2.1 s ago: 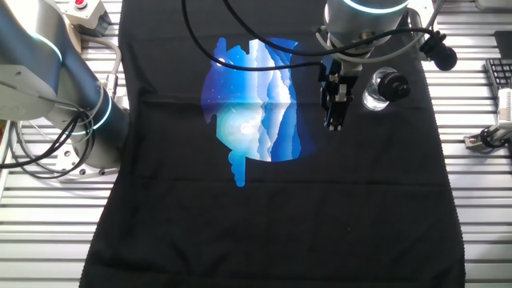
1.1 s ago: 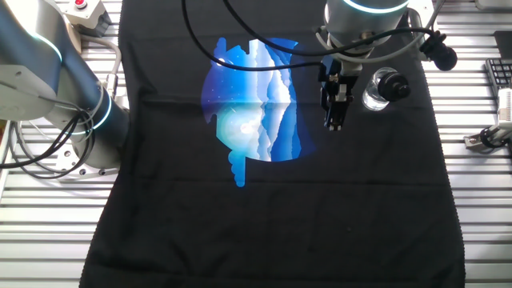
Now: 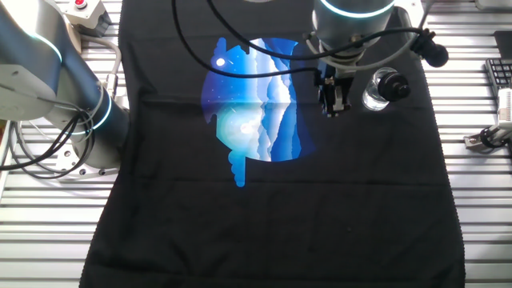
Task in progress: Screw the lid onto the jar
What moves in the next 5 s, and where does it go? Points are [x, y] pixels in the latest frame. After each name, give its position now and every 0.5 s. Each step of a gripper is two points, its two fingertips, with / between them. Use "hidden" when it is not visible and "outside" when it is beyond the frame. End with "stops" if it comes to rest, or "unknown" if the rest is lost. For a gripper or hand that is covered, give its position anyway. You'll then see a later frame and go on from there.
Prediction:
gripper: [327, 101]/[329, 112] [327, 106]/[327, 107] [327, 106]/[327, 106] [323, 107]/[323, 107] [324, 107]/[324, 107] [326, 107]/[326, 107] [367, 100]/[367, 100] [396, 103]/[396, 103] [410, 102]/[410, 102] [426, 94]/[426, 94] [426, 93]/[426, 93]

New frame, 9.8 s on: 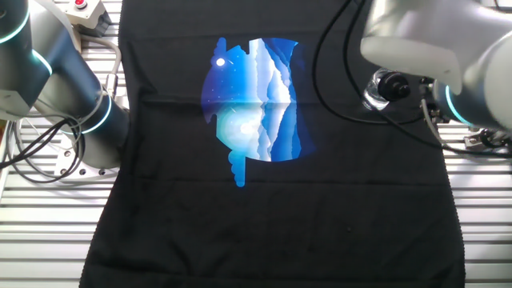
gripper: [422, 88]/[422, 98] [421, 89]/[421, 98] [420, 86]/[419, 104] [419, 85]/[418, 103] [414, 86]/[413, 104] [411, 85]/[409, 103] [408, 85]/[407, 103] [409, 85]/[407, 103] [409, 84]/[407, 102] [408, 84]/[406, 102] [405, 89]/[404, 100]

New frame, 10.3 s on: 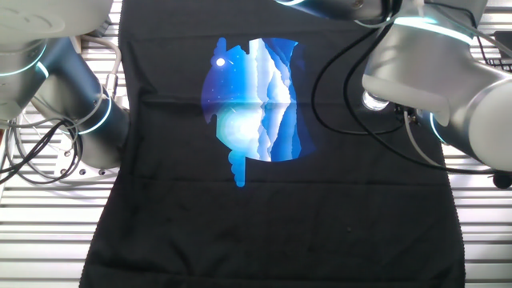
gripper: [399, 84]/[396, 101] [399, 84]/[396, 101] [398, 87]/[396, 97] [398, 87]/[397, 97] [399, 86]/[398, 96] [402, 84]/[400, 94] [402, 83]/[400, 94] [403, 82]/[401, 92] [403, 82]/[401, 92] stops

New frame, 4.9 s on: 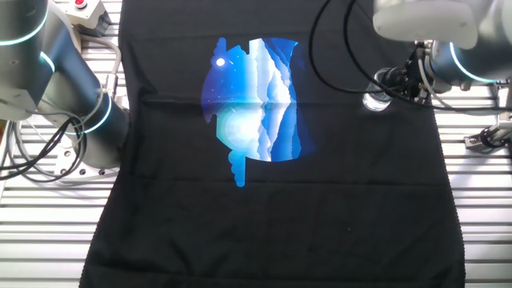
gripper: [404, 78]/[402, 88] [403, 75]/[401, 85] [403, 72]/[401, 82] [403, 70]/[401, 79] [401, 67]/[400, 76] [401, 65]/[400, 74] stops

